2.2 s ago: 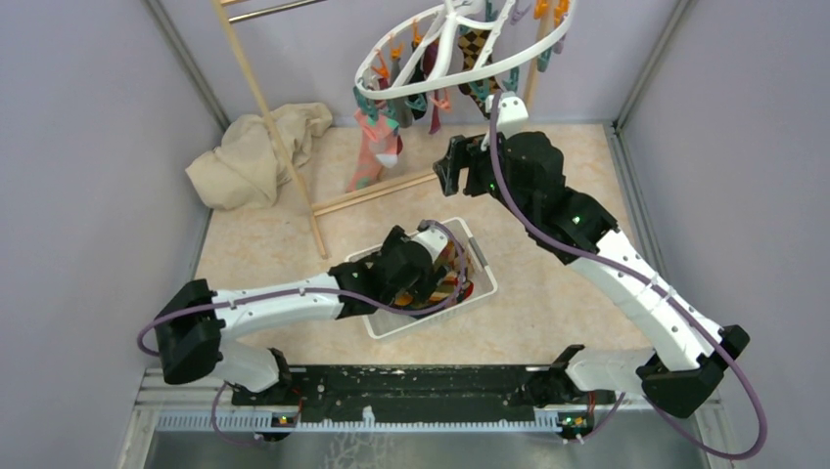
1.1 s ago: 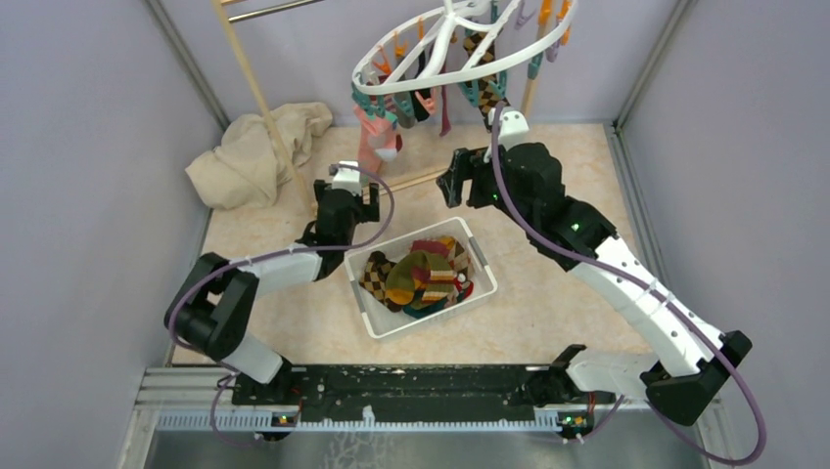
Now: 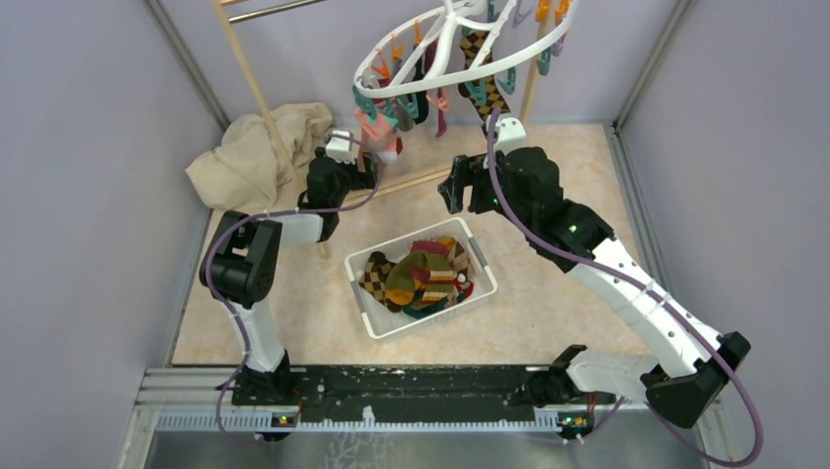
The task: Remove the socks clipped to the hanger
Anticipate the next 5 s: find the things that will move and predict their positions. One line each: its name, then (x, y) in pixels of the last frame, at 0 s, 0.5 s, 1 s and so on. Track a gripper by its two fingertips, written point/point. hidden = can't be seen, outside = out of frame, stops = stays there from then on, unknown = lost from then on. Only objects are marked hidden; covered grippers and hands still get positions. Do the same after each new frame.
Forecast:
pink patterned sock: (376, 139) (375, 144) (374, 149) (359, 150) (343, 150) (329, 149) (317, 147) (320, 143) (327, 139) (342, 147) (343, 149)
tan sock with maroon stripes: (392, 130) (385, 130) (378, 130) (377, 131) (377, 133) (375, 135) (372, 136) (371, 144) (370, 154) (370, 160) (372, 160)
brown argyle sock: (484, 75) (478, 79) (472, 82) (471, 82) (471, 82) (465, 83) (457, 85) (457, 84) (458, 82) stops
black sock: (419, 97) (410, 98) (401, 100) (401, 98) (403, 96) (398, 98) (392, 101) (392, 100) (392, 99) (400, 92) (398, 94)
maroon sock: (437, 96) (428, 98) (419, 101) (420, 101) (424, 101) (420, 104) stops
robot's left gripper: (345, 159)/(375, 163) (367, 167)/(367, 167) (359, 165)/(359, 165) (330, 168)/(330, 168) (309, 149)/(309, 149) (295, 157)/(295, 157) (273, 141)/(273, 141) (263, 117)/(265, 117) (279, 101)/(281, 101) (304, 142)/(307, 143) (305, 146)/(308, 147)
robot's right gripper: (441, 185)/(473, 178) (440, 186)/(471, 178) (440, 187)/(471, 179) (447, 186)/(478, 177) (448, 188)/(478, 180) (446, 188)/(476, 181) (452, 159)/(484, 152) (455, 159)/(487, 154) (447, 161)/(475, 155) (514, 73)/(548, 79) (543, 37)/(565, 51)

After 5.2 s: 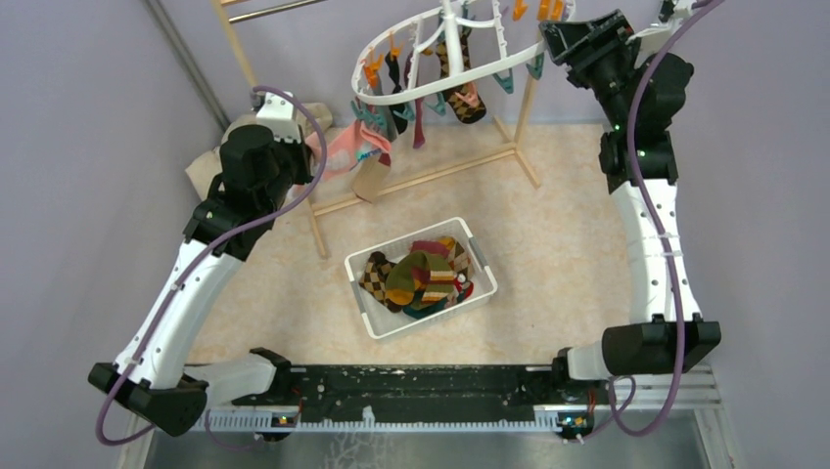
pink patterned sock: (344, 150) (335, 153) (332, 154) (332, 153) (353, 161) (393, 177) (416, 192) (406, 192) (401, 184) stops
white oval clip hanger: (462, 47) (455, 48) (447, 50) (433, 53) (434, 57) (451, 61) (450, 65) (432, 54) (456, 51) (468, 51) (467, 51)
tan sock with maroon stripes: (372, 161) (377, 159) (365, 160) (338, 157) (335, 150) (356, 138) (369, 142) (335, 122) (363, 136) (372, 140) (370, 140)
brown argyle sock: (460, 79) (446, 62) (429, 58) (412, 62) (421, 71) (456, 83) (479, 79) (416, 63) (439, 67) (456, 83) (456, 82)
grey sock: (385, 111) (377, 95) (364, 90) (345, 92) (346, 92) (367, 90) (373, 87) (346, 88) (358, 88) (382, 103) (384, 105)
black sock: (397, 95) (389, 75) (375, 72) (350, 68) (353, 66) (383, 66) (392, 66) (353, 62) (377, 74) (390, 86) (391, 89)
maroon sock: (415, 104) (402, 73) (389, 66) (367, 76) (373, 84) (407, 91) (421, 75) (372, 82) (399, 93) (413, 105) (414, 107)
robot's left gripper: (306, 148)/(309, 148) (301, 148)/(304, 148) (295, 149)/(298, 150) (301, 149)/(303, 149) (332, 162)/(334, 163) (392, 186)/(394, 187) (422, 198)/(424, 199) (407, 195)/(409, 196) (398, 195)/(400, 196) (397, 194)/(399, 196) (398, 202)/(401, 204)
robot's right gripper: (543, 24)/(558, 38) (537, 27)/(540, 34) (528, 30)/(531, 36) (515, 49)/(525, 62) (520, 56)/(540, 72) (549, 77)/(578, 92) (548, 92)/(573, 102) (533, 62)/(553, 73) (564, 51)/(585, 70) (565, 58)/(588, 69) (560, 80)/(566, 82)

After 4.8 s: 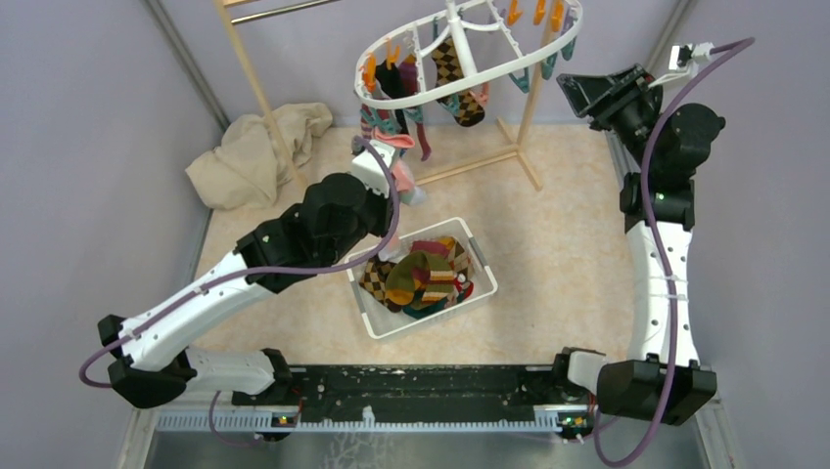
pink patterned sock: (398, 181) (392, 182) (387, 182) (384, 193) (408, 192) (421, 190) (428, 190) (434, 191) (439, 198) (437, 202) (432, 202)
white oval clip hanger: (467, 51) (466, 51) (464, 50) (440, 49) (424, 54) (429, 55) (438, 55) stops
tan sock with maroon stripes: (370, 140) (370, 141) (370, 143) (365, 140) (389, 160) (401, 167) (408, 168) (413, 170) (427, 170) (430, 172) (423, 175)
brown argyle sock: (456, 82) (456, 82) (450, 75) (410, 56) (373, 78) (370, 86) (378, 88) (387, 82) (383, 84) (375, 88) (372, 87)
grey sock: (384, 105) (383, 105) (378, 103) (350, 115) (344, 134) (351, 140) (361, 141) (362, 147) (375, 153) (378, 153) (370, 149)
black sock: (392, 89) (390, 89) (386, 85) (349, 81) (329, 114) (334, 123) (346, 122) (345, 123) (353, 129) (355, 128) (348, 123)
maroon sock: (415, 108) (414, 106) (408, 100) (367, 86) (352, 115) (364, 129) (383, 134) (388, 138) stops
robot's left gripper: (396, 197)/(399, 199) (402, 212)/(404, 213) (379, 211)/(382, 212) (374, 209)/(376, 210) (395, 205)/(397, 207) (410, 206)/(412, 208) (412, 205)/(415, 207) (419, 204)/(422, 206) (424, 205)/(427, 207) (424, 198)/(426, 200) (422, 197)/(424, 199)
robot's right gripper: (561, 75)/(572, 81) (562, 71)/(568, 75) (531, 42)/(534, 48) (516, 28)/(519, 33) (510, 2)/(519, 14) (554, 34)/(565, 56) (532, 72)/(554, 79) (493, 133)/(507, 129) (447, 158)/(462, 149) (445, 151)/(464, 141) (445, 149)/(466, 138)

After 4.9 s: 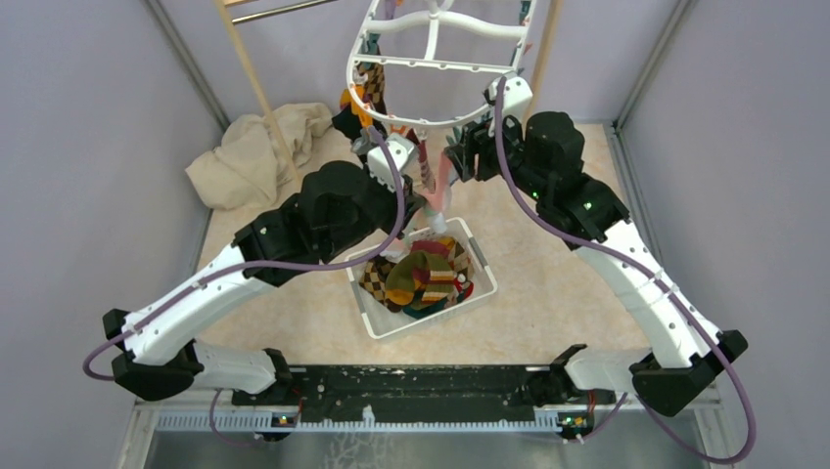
pink patterned sock: (432, 202) (431, 202) (429, 201) (428, 201) (427, 199) (427, 198) (428, 200) (426, 200) (426, 213) (428, 253) (429, 286)
brown argyle sock: (371, 87) (378, 87) (385, 88) (392, 88) (389, 86) (389, 87) (397, 80) (393, 83) (389, 85) (386, 84) (382, 85)
robot's right gripper: (446, 149)/(467, 138) (440, 147)/(462, 136) (432, 139)/(453, 129) (432, 133)/(451, 125) (428, 133)/(452, 123) (429, 134)/(448, 126) (429, 133)/(442, 127) (428, 131)/(442, 125) (424, 136)/(442, 128) (431, 132)/(437, 129) (419, 141)/(453, 127)

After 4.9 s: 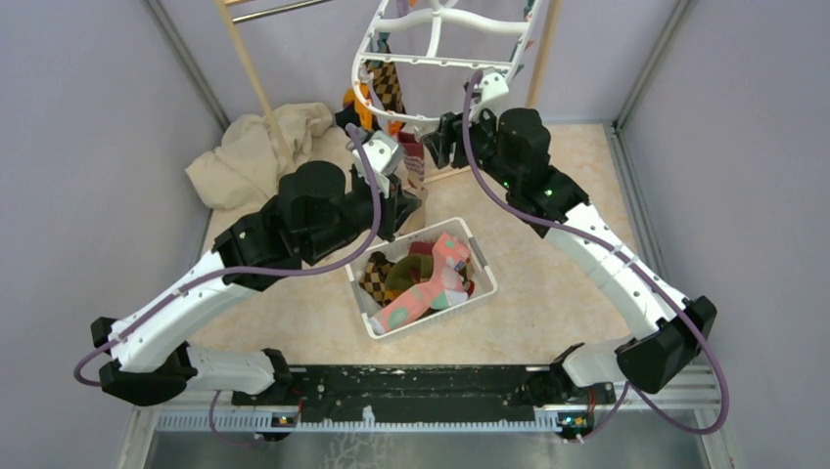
tan sock with maroon stripes: (414, 180) (425, 186) (423, 188) (422, 189) (425, 184) stops
brown argyle sock: (384, 83) (375, 94) (370, 96) (370, 95) (400, 73) (379, 81) (377, 87) (379, 87) (379, 87) (390, 89) (391, 88)
grey sock: (366, 148) (370, 156) (365, 156) (362, 155) (389, 151) (384, 157) (386, 160) (385, 159) (383, 159) (393, 163) (380, 163)
black sock: (350, 118) (346, 132) (340, 135) (337, 135) (358, 112) (350, 121) (353, 127) (354, 126) (354, 126) (363, 127) (353, 127)
maroon sock: (388, 135) (385, 147) (379, 148) (372, 143) (368, 105) (365, 123) (371, 135) (372, 135) (372, 135) (394, 146) (387, 147)
robot's left gripper: (418, 199)/(421, 201) (405, 204)/(423, 217) (367, 196)/(405, 213) (368, 186)/(406, 202) (366, 180)/(404, 197) (364, 181)/(402, 197) (366, 173)/(404, 190) (368, 170)/(406, 188) (367, 170)/(405, 188) (360, 172)/(399, 188) (340, 183)/(381, 195)
robot's right gripper: (423, 137)/(447, 126) (434, 157)/(471, 142) (436, 196)/(469, 183) (427, 155)/(464, 140) (439, 127)/(474, 118) (449, 124)/(468, 124) (451, 138)/(468, 136) (456, 146)/(471, 142) (473, 147)/(477, 132) (445, 177)/(463, 159) (422, 227)/(451, 214)

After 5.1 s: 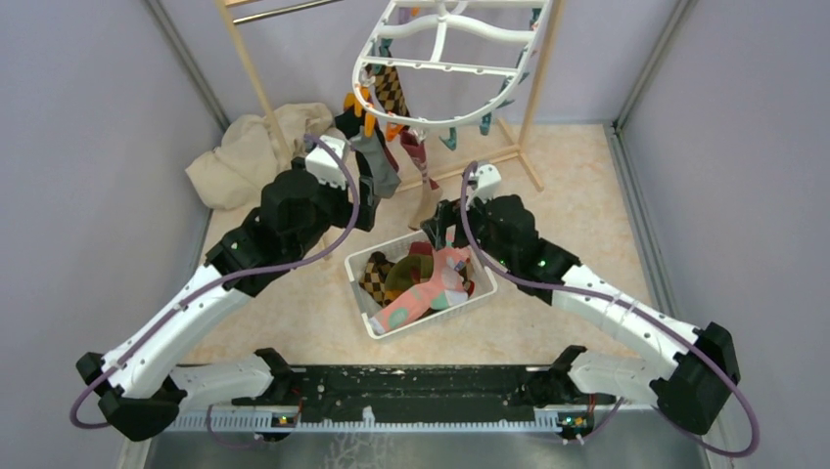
tan sock with maroon stripes: (423, 180) (420, 178) (422, 175) (418, 186) (411, 198) (407, 207) (407, 207) (407, 202) (416, 196) (428, 190) (427, 187)
brown argyle sock: (390, 88) (396, 88) (394, 87) (396, 94) (403, 87) (414, 88) (417, 95) (405, 86) (396, 95) (386, 93) (388, 92)
grey sock: (377, 163) (383, 159) (376, 157) (372, 160) (369, 149) (363, 142) (360, 145) (366, 144) (372, 152) (379, 155) (379, 156)
black sock: (351, 127) (357, 127) (352, 123) (347, 119) (347, 108) (349, 101) (351, 103) (348, 107) (351, 122) (356, 133) (355, 131)
maroon sock: (385, 146) (395, 143) (388, 142) (384, 143) (380, 125) (379, 115) (380, 119) (377, 119) (379, 136) (380, 136) (383, 141)
robot's left gripper: (337, 184)/(378, 196) (330, 188)/(372, 199) (331, 189)/(372, 201) (342, 198)/(381, 212) (359, 219)/(392, 238) (376, 226)/(404, 249) (397, 229)/(413, 246) (407, 230)/(407, 230) (405, 221)/(405, 221) (406, 218)/(406, 218) (398, 219)/(398, 219)
robot's right gripper: (422, 221)/(452, 210) (406, 198)/(437, 191) (420, 188)/(429, 188) (423, 170)/(424, 170) (420, 175)/(420, 175) (411, 191)/(411, 191) (411, 195)/(411, 195) (413, 203)/(414, 204) (440, 181)/(448, 179) (448, 151)/(458, 149) (419, 156)/(435, 152)

